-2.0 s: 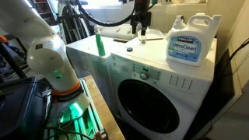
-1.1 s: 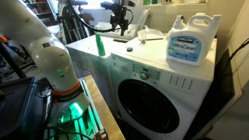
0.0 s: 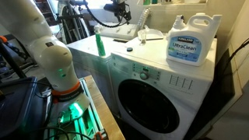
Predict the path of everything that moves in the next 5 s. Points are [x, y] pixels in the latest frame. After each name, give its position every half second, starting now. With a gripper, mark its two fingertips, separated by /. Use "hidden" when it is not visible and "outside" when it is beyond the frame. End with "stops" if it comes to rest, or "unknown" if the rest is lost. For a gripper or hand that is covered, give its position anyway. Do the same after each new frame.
small clear glass bottle: [143, 37] [143, 37] [143, 37] [143, 37] [143, 37] [143, 37] [143, 37] [144, 36] [147, 31] [148, 28] [146, 25]
gripper: [128, 24]/[120, 22] [139, 26]/[131, 26] [141, 26]/[133, 26] [145, 31]/[138, 30] [151, 32]/[144, 32] [146, 37]/[140, 36] [146, 37]/[141, 36] [147, 37]/[143, 36] [150, 28]/[146, 28] [152, 29]/[148, 28] [149, 23]/[144, 23]

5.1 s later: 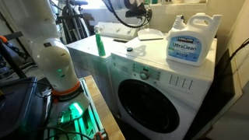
small clear glass bottle: [146, 24] [150, 28] [153, 43] [151, 45] [156, 53] [158, 55] [162, 56] [170, 56] [174, 57] [178, 57] [181, 58]
gripper: [148, 21]/[143, 21] [153, 26]/[148, 27] [156, 43]/[150, 43] [155, 44]/[149, 43] [160, 53]/[154, 52] [163, 55]/[157, 53] [166, 56]/[161, 54] [174, 57]/[170, 54] [176, 61]/[170, 56] [186, 59]/[177, 52] [191, 44]/[179, 37]

